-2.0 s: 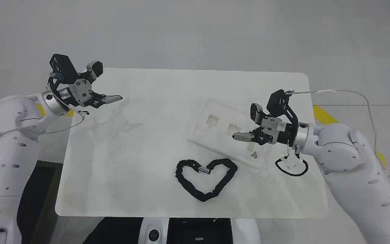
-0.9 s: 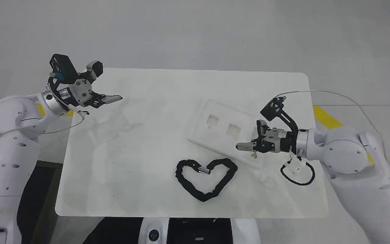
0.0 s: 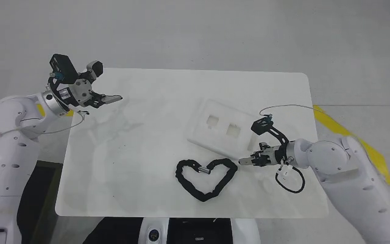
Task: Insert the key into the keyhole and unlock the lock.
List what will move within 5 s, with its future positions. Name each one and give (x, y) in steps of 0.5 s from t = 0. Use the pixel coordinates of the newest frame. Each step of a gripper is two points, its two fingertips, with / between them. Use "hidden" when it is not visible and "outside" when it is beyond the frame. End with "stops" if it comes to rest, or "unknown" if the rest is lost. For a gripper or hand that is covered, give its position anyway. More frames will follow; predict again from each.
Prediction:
small metal key: hidden hidden hidden (253, 154) (265, 144) (275, 135) (271, 134) (265, 135) (259, 136) stops
white foam block: (232, 132) (232, 132) (232, 132) (231, 131) (237, 127) (242, 122) (240, 121) (238, 120) stops
robot's left gripper: (101, 64)/(122, 100) (101, 64)/(122, 100) (101, 64)/(122, 100) (101, 64)/(122, 100) (101, 64)/(122, 100) (101, 64)/(122, 100) (101, 64)/(122, 100) (101, 64)/(122, 100) (101, 64)/(122, 100) (101, 64)/(122, 100) (129, 80)/(143, 120)
robot's right gripper: (238, 163)/(258, 150) (243, 160)/(258, 152) (246, 159)/(256, 154) (253, 154)/(254, 154) (269, 144)/(269, 144) (284, 134)/(285, 133) (268, 135)/(269, 134) (278, 124)/(278, 124) (263, 135)/(263, 135) stops

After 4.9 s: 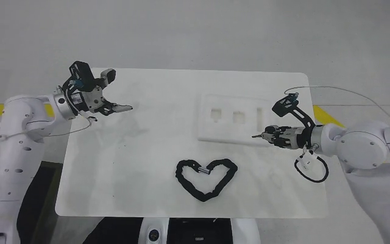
small metal key: (258, 136) (258, 136) (258, 136) (258, 136) (258, 136) (258, 136) (256, 137) (253, 138) (250, 139) (241, 139) (226, 138)
black chain lock: (206, 178) (206, 178) (206, 178) (206, 178) (206, 178) (206, 178) (206, 175) (205, 170) (204, 165) (203, 162) (202, 159)
robot's left gripper: (115, 71)/(133, 110) (164, 102)/(167, 145) (194, 127)/(186, 169) (202, 146)/(188, 184) (207, 151)/(190, 186) (210, 152)/(194, 186) (208, 158)/(199, 179) (206, 167)/(205, 170) (207, 153)/(206, 156) (201, 129)/(202, 132) (201, 132)/(202, 135)
robot's right gripper: (262, 136)/(263, 135) (262, 136)/(263, 135) (262, 136)/(263, 135) (262, 136)/(263, 135) (262, 136)/(263, 135) (262, 136)/(263, 135) (262, 136)/(263, 135) (262, 136)/(263, 135) (262, 136)/(263, 135) (236, 142)/(237, 142) (219, 136)/(220, 136)

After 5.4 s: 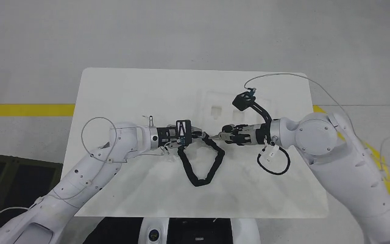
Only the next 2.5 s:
small metal key: (213, 137) (210, 143) (206, 137) (204, 134) stops
robot's right gripper: (219, 136)/(220, 136) (214, 143)/(214, 142) (210, 137)/(211, 136) stops

